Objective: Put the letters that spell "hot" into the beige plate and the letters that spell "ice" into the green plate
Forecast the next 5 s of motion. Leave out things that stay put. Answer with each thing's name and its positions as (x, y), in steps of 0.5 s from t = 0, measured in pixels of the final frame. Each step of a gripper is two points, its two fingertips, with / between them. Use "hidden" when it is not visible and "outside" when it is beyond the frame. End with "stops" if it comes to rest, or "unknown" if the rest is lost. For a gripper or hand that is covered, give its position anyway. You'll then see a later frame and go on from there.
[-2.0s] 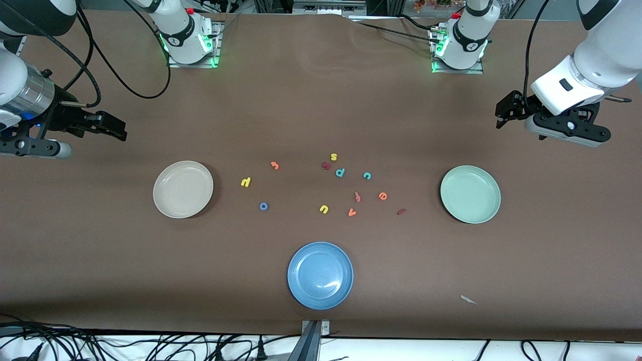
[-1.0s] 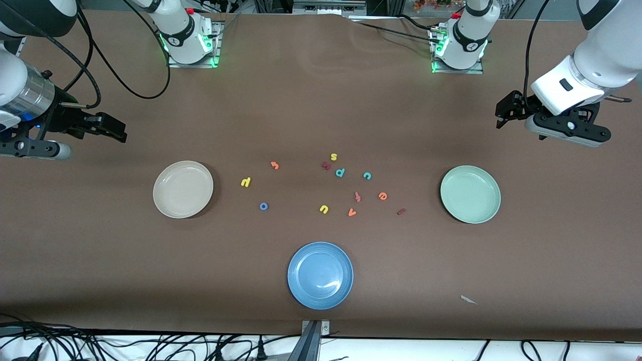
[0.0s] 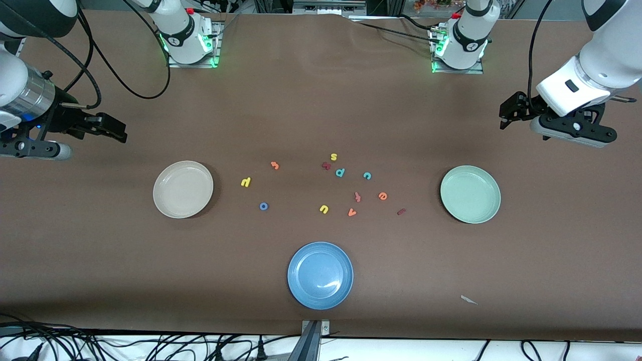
robot's left gripper: (503, 125)/(542, 135) (503, 126)/(543, 136) (504, 126)/(543, 136) (504, 126)/(543, 136) (503, 126)/(542, 135) (503, 126)/(542, 135) (499, 129)/(538, 138) (487, 142)/(522, 152) (469, 169)/(501, 179) (454, 175)/(486, 185) (418, 195)/(444, 209)
robot's right gripper: (86, 136)/(124, 139) (87, 136)/(125, 139) (88, 137)/(126, 140) (94, 138)/(132, 141) (112, 141)/(149, 145) (152, 151)/(185, 158) (186, 160)/(215, 170) (216, 171)/(241, 183) (227, 182)/(250, 194) (233, 181)/(255, 192) (236, 182)/(255, 191)

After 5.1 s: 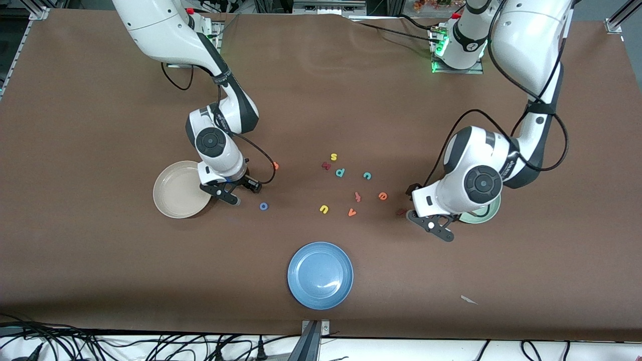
yellow letter h: (246, 182) (246, 182) hidden hidden (196, 202) stops
dark red letter i: (401, 211) hidden hidden hidden hidden hidden (460, 198) hidden hidden (460, 198) (460, 198)
robot's left gripper: (413, 198)/(438, 213) (402, 203)/(423, 221) (395, 206)/(412, 220) (396, 209)/(406, 217) (398, 211)/(400, 213) (433, 204)/(435, 206) (460, 195)/(464, 197) (444, 190)/(465, 202) (394, 189)/(419, 201) (369, 199)/(393, 208) (372, 194)/(396, 203)
robot's right gripper: (238, 183)/(254, 190) (246, 185)/(252, 188) (240, 186)/(246, 189) (186, 187)/(194, 189) (178, 190)/(186, 191) (181, 191)/(207, 195) (224, 176)/(249, 182) (255, 166)/(281, 164) (256, 165)/(280, 158) (259, 167)/(280, 159) (265, 168)/(282, 162)

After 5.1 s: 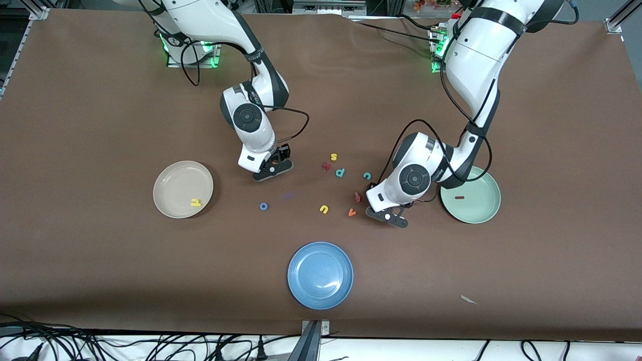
robot's left gripper: (373, 194)/(396, 202) (377, 195)/(387, 199) (381, 193)/(389, 196) (421, 194)/(429, 197) (454, 189)/(463, 192) (442, 186)/(468, 196) (395, 172)/(421, 180) (358, 171)/(382, 180) (358, 173)/(377, 181) (360, 174)/(369, 178) (371, 175)/(378, 178)
robot's right gripper: (266, 168)/(281, 162) (272, 167)/(280, 164) (274, 168)/(279, 166) (239, 182)/(244, 181) (187, 186)/(193, 185) (188, 189)/(204, 188) (209, 193)/(236, 195) (236, 201)/(262, 207) (248, 203)/(273, 208) (254, 203)/(273, 207) (257, 203)/(271, 206)

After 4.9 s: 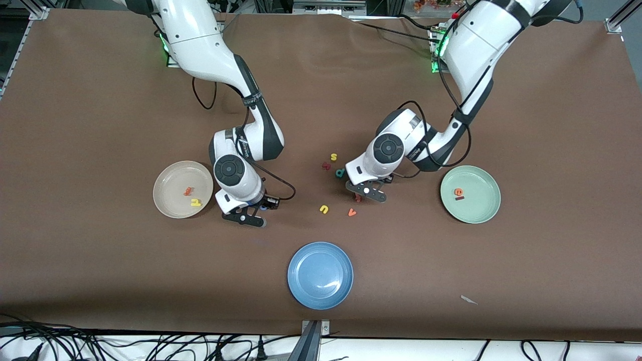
blue letter o: (264, 206) (264, 206) (264, 206) hidden hidden (194, 192) stops
robot's left gripper: (364, 175)/(371, 178) (406, 183)/(413, 187) (456, 197)/(463, 202) (453, 196)/(468, 207) (455, 197)/(481, 213) (447, 168)/(479, 182) (478, 148)/(518, 156) (496, 145)/(536, 151) (508, 146)/(549, 151) stops
robot's right gripper: (257, 203)/(271, 206) (259, 204)/(269, 207) (261, 205)/(269, 207) (243, 209)/(251, 210) (195, 198)/(204, 197) (184, 189)/(197, 188) (180, 190)/(208, 188) (185, 184)/(214, 181) (155, 179)/(185, 173) (103, 152)/(139, 147) (74, 122)/(113, 118)

